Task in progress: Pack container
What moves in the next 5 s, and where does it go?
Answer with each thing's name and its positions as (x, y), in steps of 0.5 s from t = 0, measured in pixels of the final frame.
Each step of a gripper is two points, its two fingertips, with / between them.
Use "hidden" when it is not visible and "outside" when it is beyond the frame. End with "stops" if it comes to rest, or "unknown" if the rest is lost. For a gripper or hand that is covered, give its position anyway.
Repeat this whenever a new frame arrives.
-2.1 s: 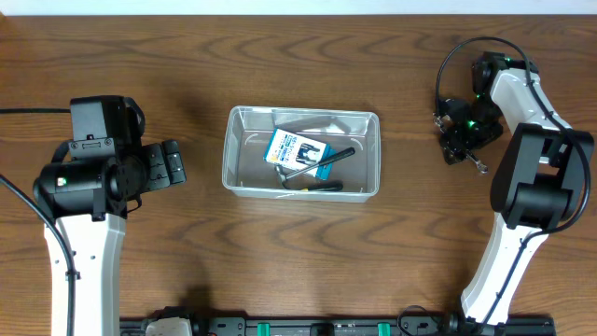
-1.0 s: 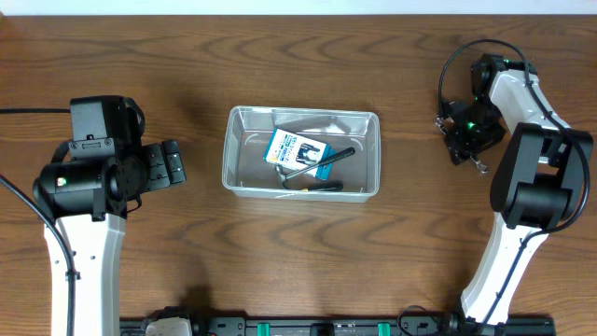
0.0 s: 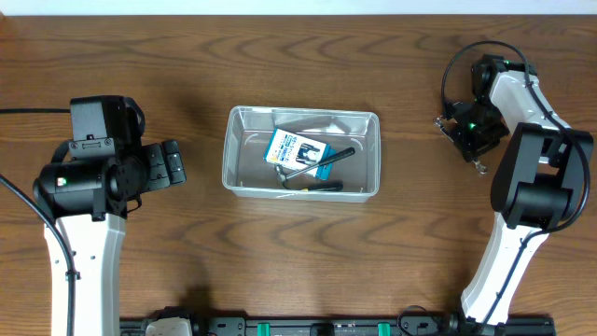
silver wrench: (461, 145) (434, 142) (366, 82) (339, 133) (320, 180) stops
small black-handled hammer: (314, 165) (314, 165) (314, 165) (317, 172) (320, 178) stops
robot's right gripper: (467, 160)/(472, 157) (442, 155)/(444, 154) (379, 92)/(381, 90) (321, 150)/(321, 148) (327, 166)/(336, 127) (445, 92)/(480, 57) (465, 123)/(497, 100) (450, 139)/(476, 120) (450, 140)/(476, 121) (455, 139)/(475, 125) (463, 136)/(468, 133)

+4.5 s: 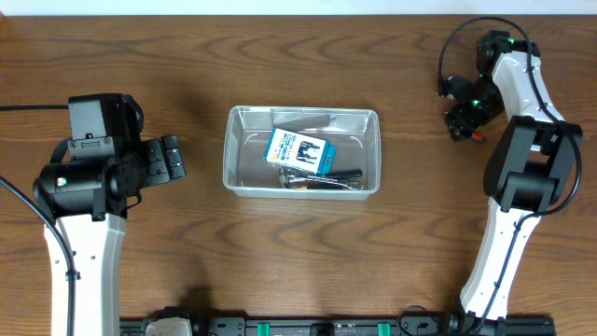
red-handled pliers: (469, 124) (468, 125) (467, 125) (405, 117) (302, 112) (298, 158) stops
robot's left gripper: (116, 165)/(171, 154) (116, 165)/(171, 154) (116, 165)/(171, 154) (116, 166)/(171, 154) (117, 171)/(172, 159) (117, 172)/(172, 161) (138, 160)/(194, 157) (138, 145)/(196, 145) (118, 205)/(179, 198) (119, 230)/(179, 226) (120, 232)/(179, 229)
robot's right gripper: (455, 139)/(475, 125) (463, 136)/(468, 133) (464, 136)/(465, 135) (410, 85)/(412, 84) (308, 133)/(308, 132) (303, 172)/(310, 153) (349, 95)/(384, 64) (486, 68)/(545, 62) (480, 155)/(543, 153) (463, 186)/(519, 193) (459, 195)/(513, 202)

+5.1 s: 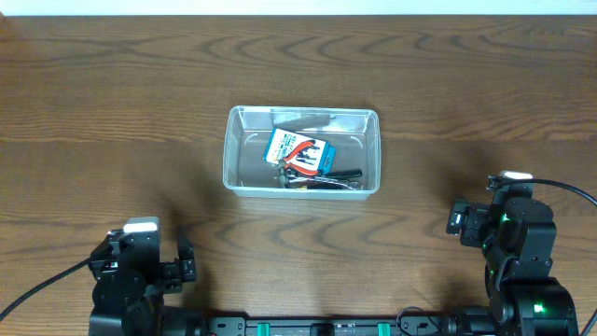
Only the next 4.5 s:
robot's left gripper: (120, 232)/(179, 229) (120, 232)/(179, 229) (120, 232)/(179, 229) (120, 232)/(179, 229) (120, 232)/(179, 229) (121, 237)/(180, 233) (129, 218)/(187, 214) (161, 189)/(211, 188) stops
robot's right gripper: (459, 195)/(513, 203) (447, 198)/(500, 201) (444, 182)/(495, 183) (437, 186)/(488, 185) stops

